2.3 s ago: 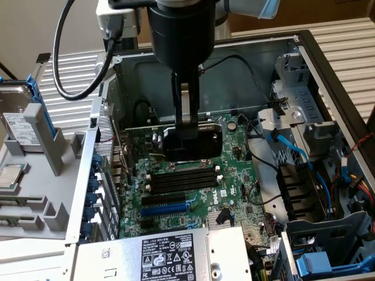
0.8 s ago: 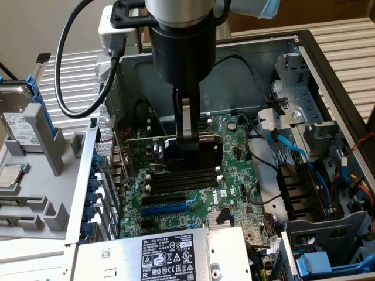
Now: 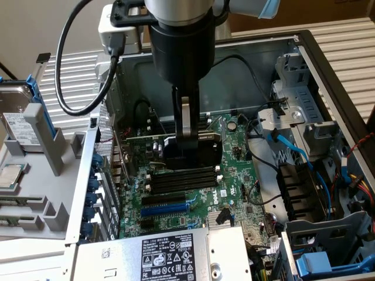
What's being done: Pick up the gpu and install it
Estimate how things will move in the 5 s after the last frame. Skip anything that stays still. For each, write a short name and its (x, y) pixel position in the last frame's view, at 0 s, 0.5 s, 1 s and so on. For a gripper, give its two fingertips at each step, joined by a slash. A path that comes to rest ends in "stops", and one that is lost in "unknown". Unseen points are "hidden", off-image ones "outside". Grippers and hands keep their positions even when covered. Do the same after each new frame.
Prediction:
graphics card with black cooler: (173, 153) (173, 152) (173, 153) (172, 153) (172, 153) (172, 153) (172, 152) (171, 152) (169, 153) (168, 154) (166, 155)
robot gripper: (187, 150)/(187, 140) (187, 149)/(187, 140) (188, 149)/(187, 140) (190, 149)/(188, 140) (190, 149)/(188, 140) (190, 148)/(188, 139) (190, 147)/(188, 138) (188, 148)/(186, 139) (186, 150)/(184, 140) (184, 151)/(182, 142) (182, 153)/(180, 144)

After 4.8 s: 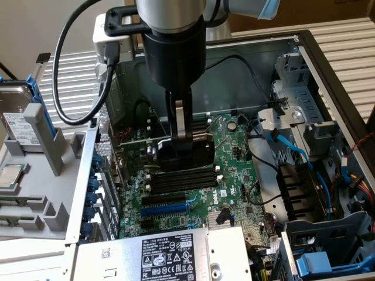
graphics card with black cooler: (167, 155) (165, 157) (165, 158) (165, 158) (164, 160) (163, 163) (162, 166) (162, 171) (162, 175) (162, 179) (161, 180)
robot gripper: (182, 152)/(180, 143) (181, 154)/(179, 145) (180, 155)/(179, 146) (180, 156)/(179, 147) (179, 158)/(178, 149) (178, 162)/(177, 152) (177, 167)/(176, 157) (177, 172)/(176, 162) (177, 177)/(176, 167) (177, 181)/(176, 172) (176, 183)/(175, 174)

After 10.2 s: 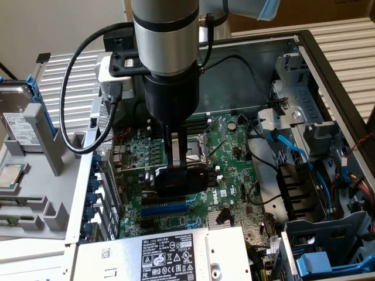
robot gripper: (178, 179)/(176, 170) (177, 178)/(176, 170) (177, 178)/(176, 169) (177, 178)/(176, 169) (176, 178)/(175, 170) (175, 179)/(174, 170) (174, 179)/(173, 171) (173, 180)/(172, 171) (171, 181)/(170, 172) (170, 183)/(169, 174) (170, 184)/(169, 175)

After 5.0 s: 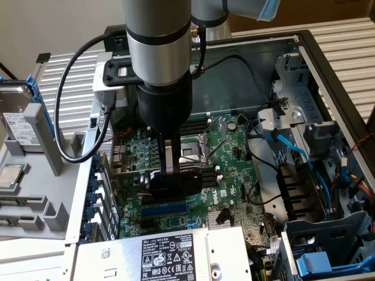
robot gripper: (170, 184)/(169, 175) (170, 185)/(168, 176) (169, 185)/(168, 177) (169, 186)/(167, 178) (168, 187)/(167, 178) (168, 188)/(167, 179) (169, 189)/(168, 181) (169, 191)/(168, 182) (169, 193)/(168, 183) stops

